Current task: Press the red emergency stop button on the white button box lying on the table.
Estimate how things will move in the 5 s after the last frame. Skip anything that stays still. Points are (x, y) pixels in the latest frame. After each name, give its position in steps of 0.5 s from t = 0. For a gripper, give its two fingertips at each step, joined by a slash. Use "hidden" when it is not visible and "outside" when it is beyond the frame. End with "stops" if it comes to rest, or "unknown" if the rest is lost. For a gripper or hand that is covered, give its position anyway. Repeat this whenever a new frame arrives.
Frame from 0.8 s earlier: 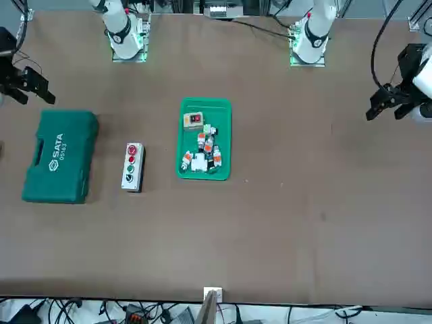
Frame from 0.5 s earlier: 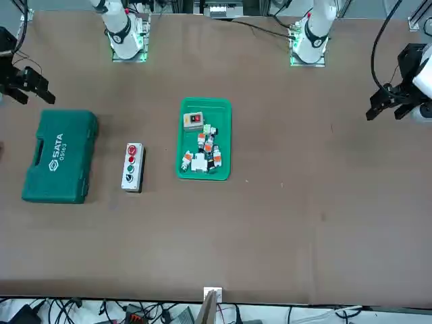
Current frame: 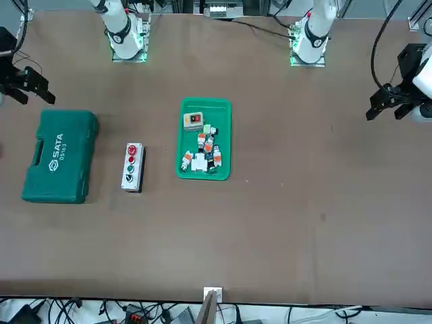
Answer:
left gripper: (54, 103)/(26, 103) (56, 104)/(31, 105) (57, 106)/(36, 107) (61, 108)/(44, 109) (71, 113)/(60, 114) (81, 119)/(76, 119) (100, 129)/(95, 129) (118, 139)/(115, 139) (131, 146)/(128, 146) (134, 150)/(131, 150) (134, 151)/(132, 151)

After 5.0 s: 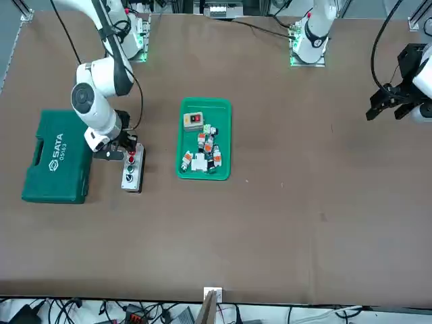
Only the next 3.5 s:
left gripper: (134, 151)/(132, 151) (134, 151)/(132, 151) (129, 146)/(125, 146) (121, 138)/(117, 138) (102, 127)/(85, 125) (72, 116)/(45, 113) (65, 111)/(36, 109) (66, 109)/(38, 108)

